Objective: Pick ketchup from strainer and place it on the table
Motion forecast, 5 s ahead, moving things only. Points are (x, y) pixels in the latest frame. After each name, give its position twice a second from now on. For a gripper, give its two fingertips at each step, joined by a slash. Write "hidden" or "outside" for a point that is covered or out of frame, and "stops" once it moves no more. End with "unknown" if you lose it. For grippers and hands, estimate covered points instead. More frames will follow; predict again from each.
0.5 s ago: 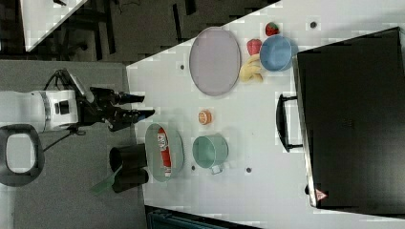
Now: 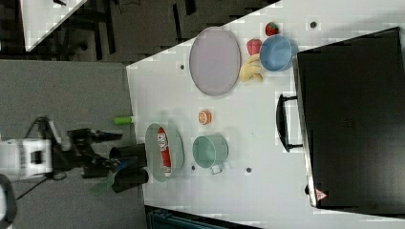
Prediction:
red ketchup bottle: (165, 151) (165, 151) (165, 151) (165, 151) (165, 151) (166, 151) (165, 151) (159, 143) (151, 133) (143, 123) (192, 117)
black robot gripper: (123, 136)/(127, 164) (129, 143)/(133, 163) (135, 149)/(139, 163) (141, 156)/(145, 162) (154, 155)/(156, 160) (167, 154)/(168, 158) (169, 151)/(170, 154) (161, 144)/(164, 146) (151, 136)/(156, 139) (141, 128)/(148, 131) (187, 118)/(195, 128)

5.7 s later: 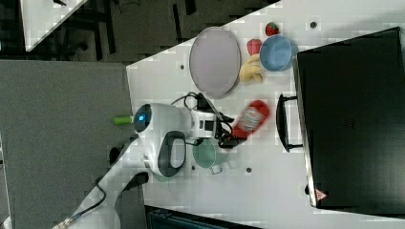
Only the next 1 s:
red ketchup bottle: (248, 124) (253, 132) (258, 140)
black robot gripper: (235, 120)/(246, 139) (189, 108)/(203, 128) (144, 95)/(160, 117)

